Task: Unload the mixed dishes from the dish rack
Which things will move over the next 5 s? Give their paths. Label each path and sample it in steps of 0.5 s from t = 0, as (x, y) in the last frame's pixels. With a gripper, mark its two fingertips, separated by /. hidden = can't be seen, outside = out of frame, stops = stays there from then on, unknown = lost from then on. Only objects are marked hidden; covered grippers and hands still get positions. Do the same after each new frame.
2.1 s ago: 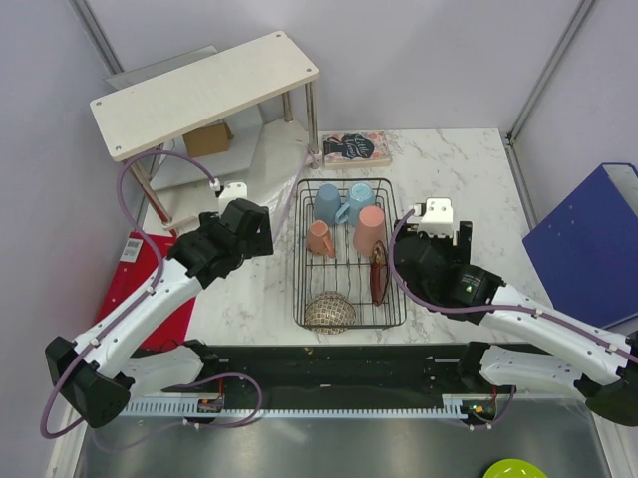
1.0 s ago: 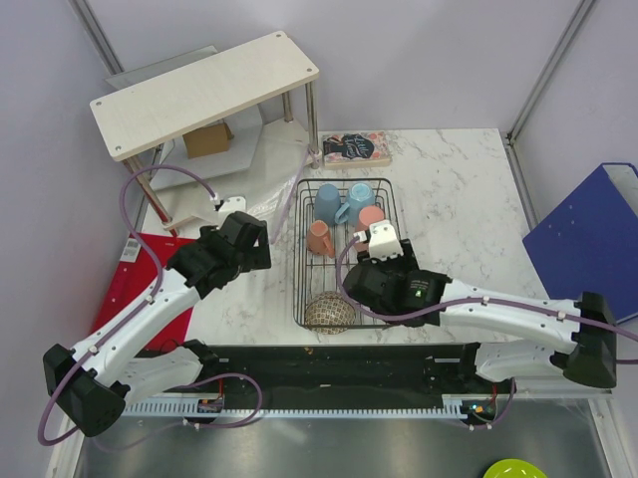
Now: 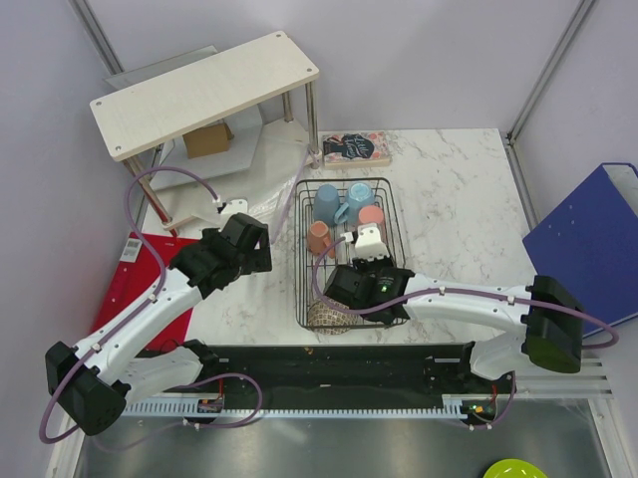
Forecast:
red floral plate: hidden hidden (364, 255) (351, 256) (338, 258) (338, 259) (332, 261) (327, 262) (327, 262) (301, 248) (254, 228)
robot's left gripper: (228, 261)/(263, 257) (228, 261)/(263, 257) (233, 258)/(267, 254) (296, 237)/(315, 244) (314, 245)/(325, 253) (298, 240)/(316, 254) (300, 244)/(319, 256) (304, 251)/(311, 255) (307, 251)/(307, 251) (283, 243)/(283, 243) (221, 224)/(221, 224)
robot's right gripper: (389, 261)/(389, 261) (390, 251)/(390, 251) (391, 240)/(391, 240) (384, 241)/(384, 241) (365, 241)/(365, 241) (365, 242)/(365, 242) (358, 242)/(358, 242) (353, 243)/(353, 243) (353, 243)/(353, 243) (358, 240)/(391, 238) (383, 237)/(418, 237)

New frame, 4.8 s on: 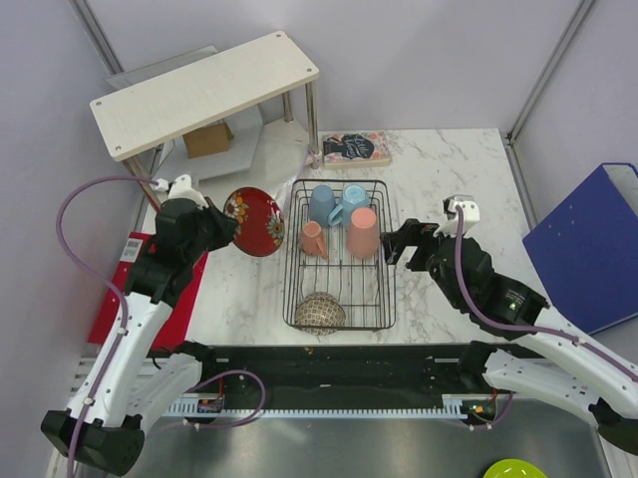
red floral plate: (254, 221) (254, 241) (261, 248) (262, 250) (260, 256) (259, 262) stops
robot's left gripper: (234, 221)/(234, 221) (235, 243)/(235, 243) (244, 250)/(244, 250) (242, 257)/(247, 252) (237, 264)/(243, 259) (234, 277)/(245, 267) (228, 279)/(245, 264) (226, 250)/(252, 235) (241, 261)/(267, 255) (246, 264)/(273, 259) (247, 264)/(273, 259)
robot's right gripper: (382, 234)/(416, 235) (385, 244)/(419, 244) (387, 250)/(421, 250) (386, 253)/(420, 252) (383, 257)/(417, 256) (385, 259)/(418, 259) (385, 260)/(418, 259) (376, 261)/(409, 258) (341, 230)/(376, 222) (347, 223)/(381, 215) (352, 228)/(382, 221)

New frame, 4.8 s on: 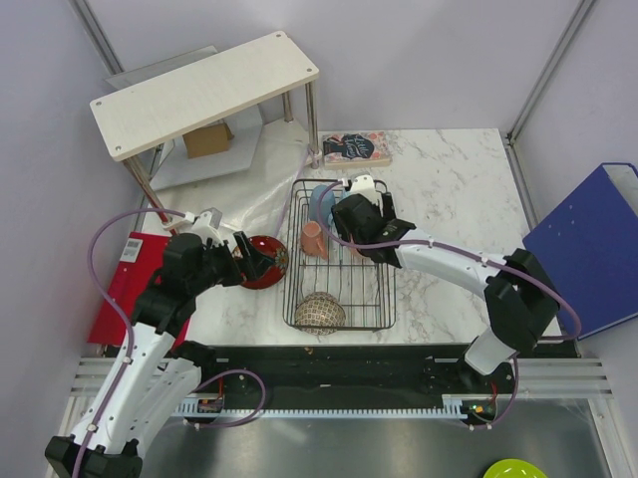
pink tumbler: (362, 232) (364, 231) (361, 227) (344, 237) (330, 241) (321, 240) (318, 237) (264, 209) (243, 217) (248, 240) (254, 261)
robot's left gripper: (247, 264)/(273, 259) (247, 264)/(273, 260) (243, 263)/(270, 258) (279, 240)/(290, 237) (286, 233)/(290, 235) (297, 240)/(299, 242) (299, 237)/(299, 237) (265, 206)/(265, 206) (244, 207)/(244, 207) (265, 230)/(265, 230) (269, 259)/(269, 259)
robot's right gripper: (351, 228)/(384, 220) (354, 225)/(379, 220) (369, 209)/(396, 206) (349, 240)/(365, 238) (339, 236)/(348, 233) (331, 236)/(340, 233) (326, 236)/(342, 234) (368, 239)/(400, 241) (380, 252)/(414, 252) (381, 258)/(415, 257) (379, 261)/(413, 261)

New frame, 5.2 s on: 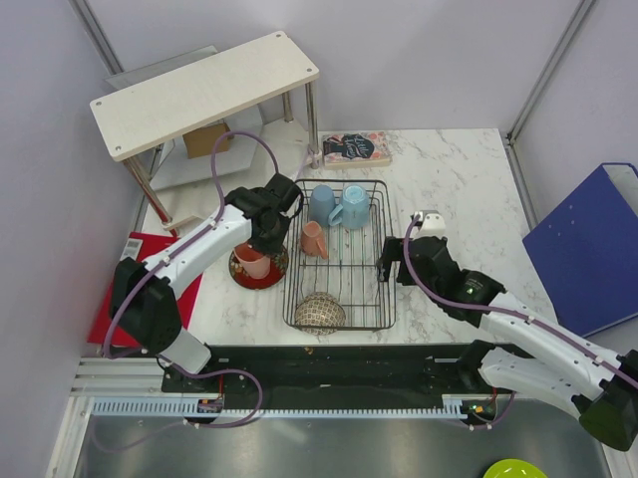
small pink mug: (314, 240) (314, 240) (314, 240) (314, 240) (314, 240) (314, 240) (314, 240) (315, 241) (327, 227) (350, 215) (354, 225)
robot's left gripper: (269, 255)/(269, 255) (263, 248)/(274, 252) (244, 228)/(278, 238) (258, 212)/(294, 218) (311, 235)/(346, 236) (303, 235)/(336, 229) (299, 238)/(327, 229) (303, 239)/(324, 233) (311, 223)/(333, 219) (347, 209)/(360, 214) (356, 217)/(353, 212)
robot's right gripper: (379, 262)/(412, 262) (378, 266)/(411, 266) (377, 267)/(410, 266) (374, 260)/(408, 257) (380, 253)/(414, 251) (386, 247)/(420, 247) (387, 249)/(421, 248) (387, 253)/(421, 252) (388, 252)/(422, 252) (403, 235)/(435, 238) (393, 242)/(412, 239)

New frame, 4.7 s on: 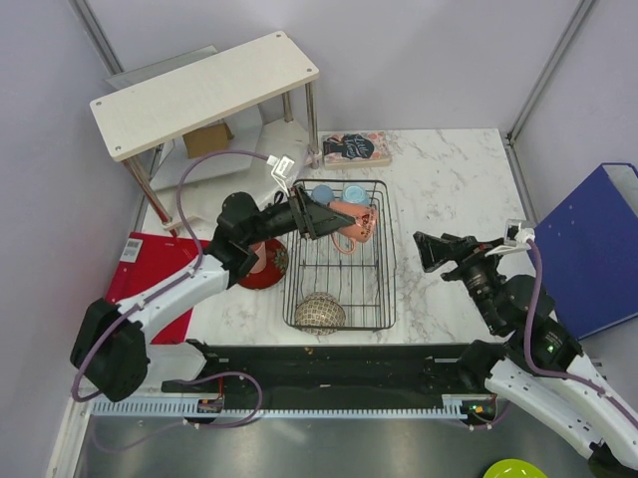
small pink mug: (353, 223) (355, 227) (357, 230) (380, 207) (429, 180) (467, 170) (475, 175) (469, 184) (469, 191) stops
robot's left gripper: (350, 216)/(354, 218) (356, 218)/(351, 215) (362, 228)/(356, 225) (367, 202)/(366, 210) (309, 185)/(333, 183) (288, 219)/(313, 216) (288, 237)/(314, 234) (293, 242)/(319, 239) (295, 244)/(321, 241) (289, 239)/(317, 236) (299, 214)/(329, 211)
robot's right gripper: (415, 233)/(440, 233) (382, 242)/(399, 237) (365, 229)/(375, 226) (388, 212)/(388, 212) (437, 180)/(437, 180) (489, 169)/(489, 169) (492, 180)/(492, 180) (485, 195)/(485, 195) (469, 189)/(486, 201) (435, 146)/(456, 160) (394, 211)/(416, 215)

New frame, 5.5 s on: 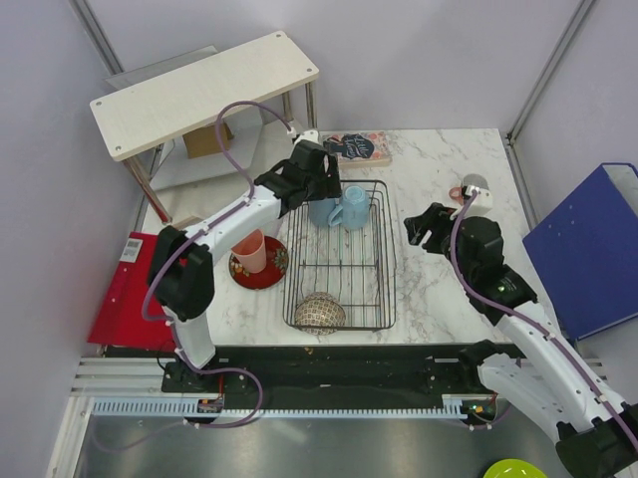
blue tumbler: (322, 205) (322, 205) (320, 196) (328, 182) (354, 198) (360, 210) (365, 211) (391, 201) (443, 194) (471, 204) (482, 214)
robot's left gripper: (310, 191)/(338, 188) (308, 197)/(333, 195) (304, 198)/(325, 196) (307, 160)/(326, 159) (344, 186)/(342, 186) (351, 198)/(345, 200) (356, 206)/(353, 205) (312, 199)/(334, 202) (281, 227)/(310, 225) (276, 228)/(305, 226) (277, 241)/(305, 237)
robot's right gripper: (407, 220)/(429, 223) (406, 225)/(428, 228) (406, 227)/(428, 231) (398, 224)/(417, 227) (395, 218)/(406, 213) (379, 211)/(386, 207) (378, 210)/(378, 210) (413, 198)/(413, 198) (463, 198)/(463, 198) (498, 206)/(498, 206) (497, 232)/(497, 232)

